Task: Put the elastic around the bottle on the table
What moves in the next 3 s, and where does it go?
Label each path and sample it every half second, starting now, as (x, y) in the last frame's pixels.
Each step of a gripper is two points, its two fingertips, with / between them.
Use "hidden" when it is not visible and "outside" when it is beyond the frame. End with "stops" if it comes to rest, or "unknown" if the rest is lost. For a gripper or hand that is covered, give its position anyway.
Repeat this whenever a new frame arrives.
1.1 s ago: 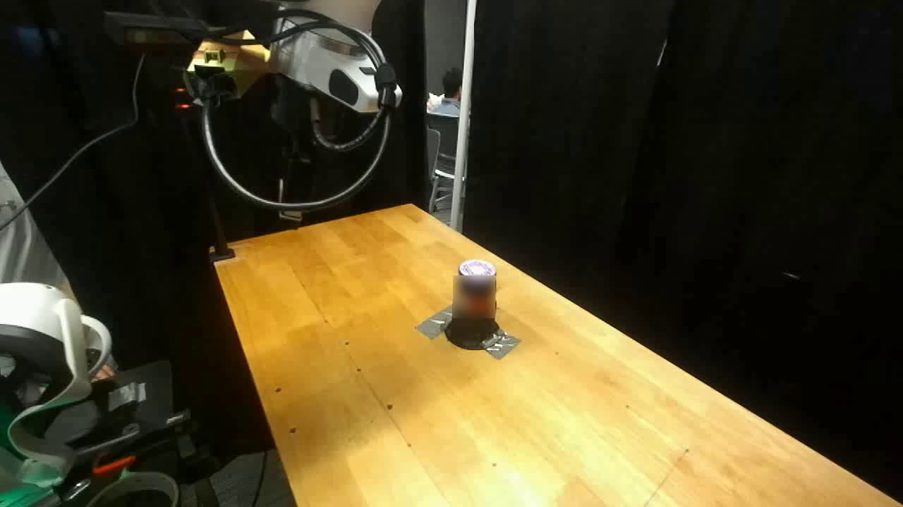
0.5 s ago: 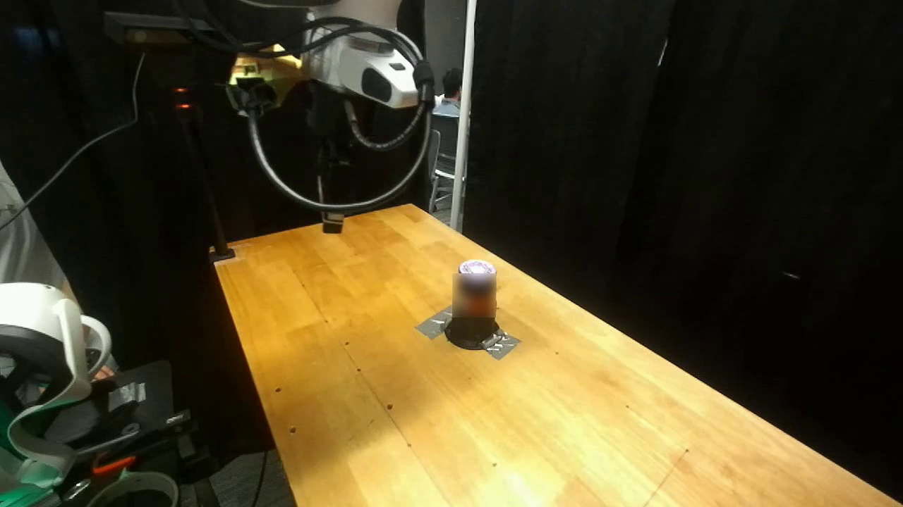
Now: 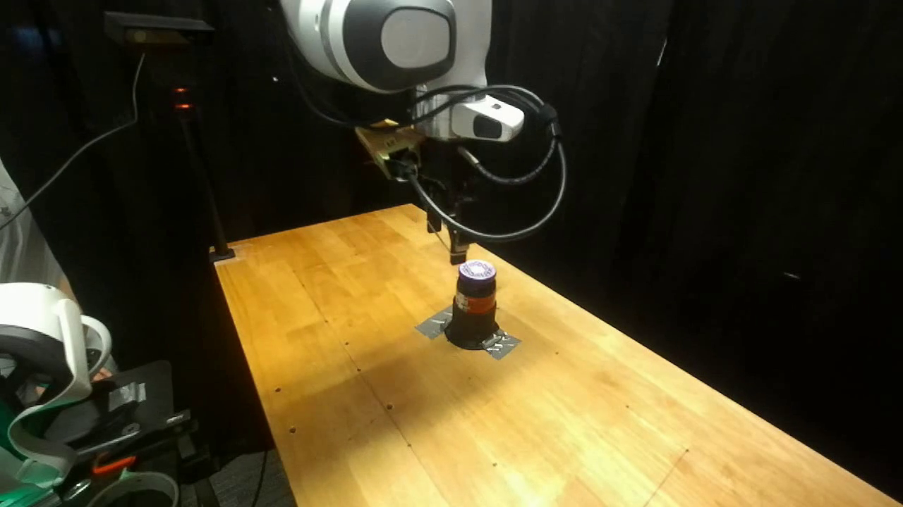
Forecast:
thin elastic band: (446, 245) (475, 256) (488, 275) (483, 285) (481, 287) stops
gripper: (458, 262)/(436, 233) (490, 271)/(464, 244) (501, 288)/(475, 262) (500, 300)/(474, 274) (486, 302)/(462, 274) (461, 315)/(445, 290) (456, 305)/(453, 299)

